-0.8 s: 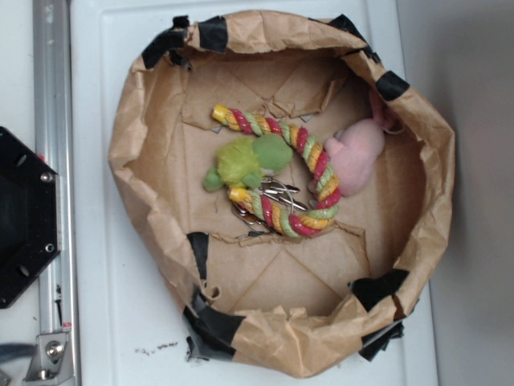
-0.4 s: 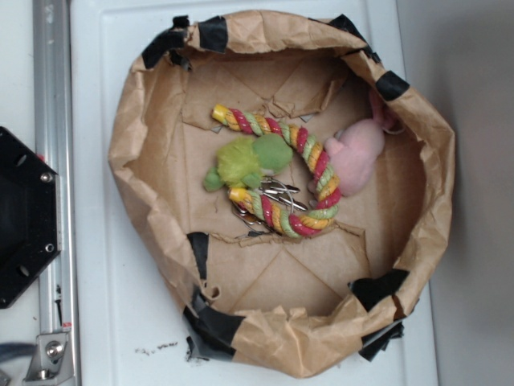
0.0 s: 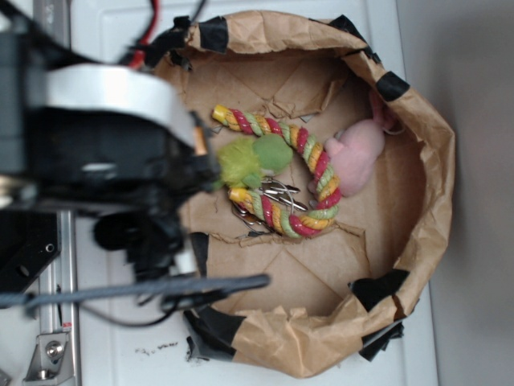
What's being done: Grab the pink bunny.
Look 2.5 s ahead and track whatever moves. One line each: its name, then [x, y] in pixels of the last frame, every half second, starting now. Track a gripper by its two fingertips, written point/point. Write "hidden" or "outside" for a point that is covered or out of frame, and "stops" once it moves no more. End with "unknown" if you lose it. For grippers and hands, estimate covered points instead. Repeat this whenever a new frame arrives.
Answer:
multicolored rope toy: [284, 173] [284, 173] [284, 173] [282, 174] [263, 184] [239, 180]
green plush toy: [247, 160] [247, 160] [247, 160] [246, 160] hidden [201, 162]
bunch of metal keys: [267, 205] [267, 205] [267, 205] [267, 206] [251, 201] [238, 199]
robot's right gripper: [149, 146]/[163, 245] [278, 147]/[302, 216] [323, 114]/[360, 177] [345, 158]/[374, 221] [329, 161]/[347, 211] [269, 163]/[270, 220]

